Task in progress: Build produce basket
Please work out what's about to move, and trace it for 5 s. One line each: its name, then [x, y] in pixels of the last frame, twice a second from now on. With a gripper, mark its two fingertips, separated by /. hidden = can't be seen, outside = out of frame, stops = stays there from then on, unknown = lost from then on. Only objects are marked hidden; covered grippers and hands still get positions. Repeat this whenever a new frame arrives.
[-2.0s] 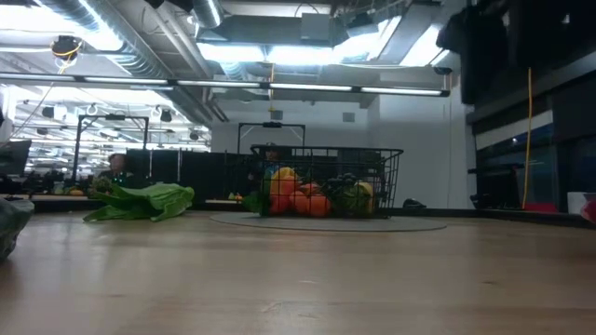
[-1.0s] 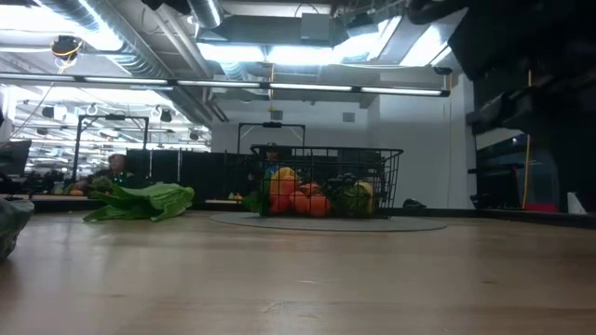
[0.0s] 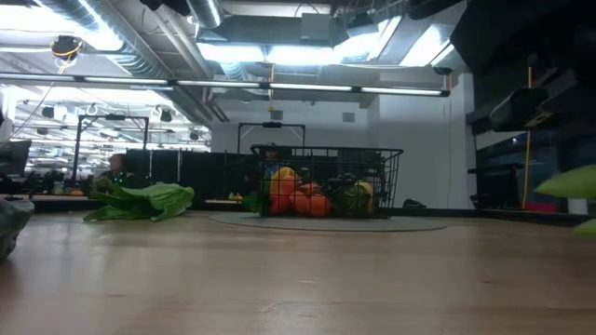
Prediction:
pink dragon fruit: [589, 200] [577, 202] [503, 161] [428, 121] [353, 80] [341, 109] [329, 139] [319, 162] stops
robot's left gripper: [190, 10]/outside [190, 10]/outside [190, 10]/outside [190, 10]/outside [190, 10]/outside [190, 10]/outside [190, 10]/outside [190, 10]/outside [190, 10]/outside [192, 19]/outside [202, 53]/[188, 39]
robot's right gripper: outside outside [452, 95]/[452, 95] outside [327, 61]/[327, 61] [316, 97]/[317, 97] [315, 98]/[322, 97] [316, 100]/[325, 101] [336, 106]/[348, 107] [363, 79]/[368, 86] [458, 84]/[449, 90]

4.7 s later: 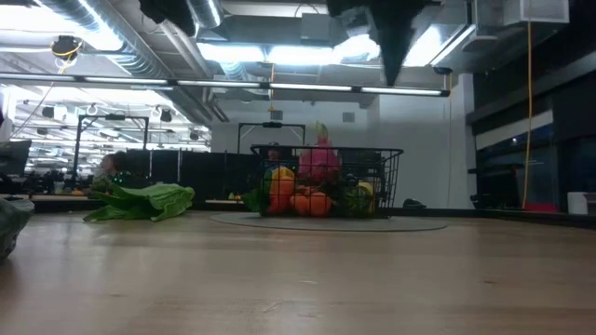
dark green cucumber: [7, 227] [7, 227] [7, 227] [7, 227] [7, 227] [7, 227] [12, 229] [58, 230] [196, 141] [277, 91] [320, 145]
robot's left gripper: [196, 30]/[181, 11] [207, 70]/[194, 58] [202, 127]/[186, 120] outside [39, 102]/outside [61, 164]/outside [54, 249]/outside [59, 250]/[9, 259] [161, 148]/[156, 150] [284, 87]/[284, 88] [303, 118]/[306, 121]
robot's right gripper: [391, 76]/[389, 84] [502, 98]/[489, 99] [546, 140]/[522, 135] [543, 138]/[520, 134] [539, 138]/[516, 135] [536, 138]/[514, 136] [534, 138]/[512, 136] [533, 138]/[511, 136] [533, 138]/[511, 136] [533, 138]/[510, 136] [528, 137]/[502, 137]

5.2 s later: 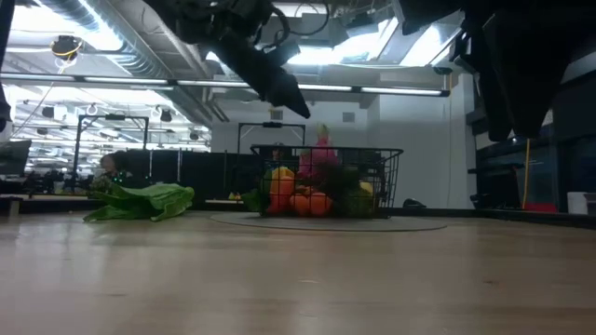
corn in green husk: [144, 202] [144, 202] [144, 202] [144, 202] [146, 203] [158, 197] [175, 187] [213, 132] [249, 79] [274, 110] [295, 115]
robot's left gripper: [304, 110]/[309, 114] [254, 97]/[256, 104] [184, 111]/[191, 113] [175, 155]/[188, 159] [154, 187]/[171, 189] [160, 213]/[177, 212] [179, 209]/[180, 209] [230, 116]/[231, 116] [275, 38]/[276, 38] [293, 107]/[293, 107] [305, 108]/[305, 108]
robot's right gripper: [525, 137]/[500, 138] [544, 133]/[517, 135] outside/[569, 128] outside/[576, 123] outside/[575, 121] outside/[557, 118] [594, 109]/[550, 117] [594, 109]/[550, 117] outside/[575, 119] outside outside

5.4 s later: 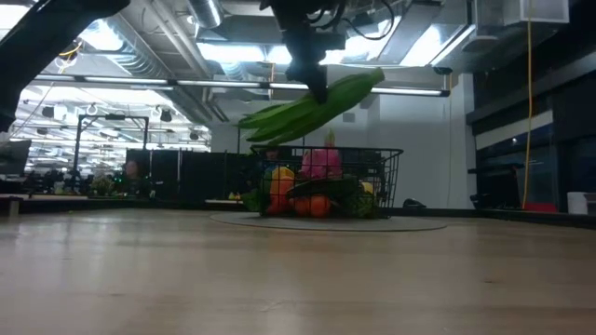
corn in green husk: [311, 110] [320, 120] [319, 148] [319, 160] stops
robot's left gripper: [323, 101]/[323, 101] [330, 95]/[328, 101] [321, 96]/[319, 105] [305, 66]/[300, 80] [249, 47]/[247, 52] [230, 27]/[231, 26] [227, 37]/[228, 32] outside outside outside [169, 35]/[156, 11]
robot's right gripper: outside outside outside outside outside [400, 55]/[411, 49] [416, 136]/[418, 115] [418, 125]/[422, 103] [424, 127]/[428, 105] stops

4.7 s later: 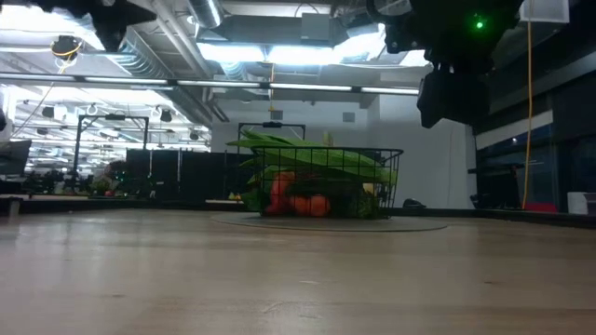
robot's left gripper: [157, 13]/outside [172, 38]/[160, 17] [168, 55]/[153, 37] [167, 71]/[152, 54] [160, 109]/[145, 97] [155, 124]/[140, 112] stops
robot's right gripper: [425, 126]/[429, 105] [425, 126]/[429, 105] [427, 127]/[431, 106] [428, 128]/[432, 107] [431, 130]/[435, 109] [431, 130]/[434, 109] [423, 131]/[426, 111] [411, 134]/[423, 117] [364, 185]/[377, 171] [274, 185]/[270, 182] [271, 182]/[264, 176]

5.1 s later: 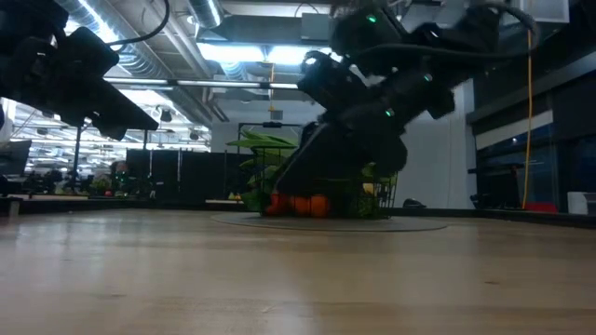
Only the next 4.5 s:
robot's right gripper: [277, 188]/[270, 182] [328, 231]/[314, 225] [356, 239]/[335, 235] [360, 243]/[339, 239] [400, 150]/[380, 158] [500, 68]/[456, 89] [500, 57]/[463, 77] [520, 38]/[480, 60] [507, 60]/[477, 76] [510, 67]/[479, 80]

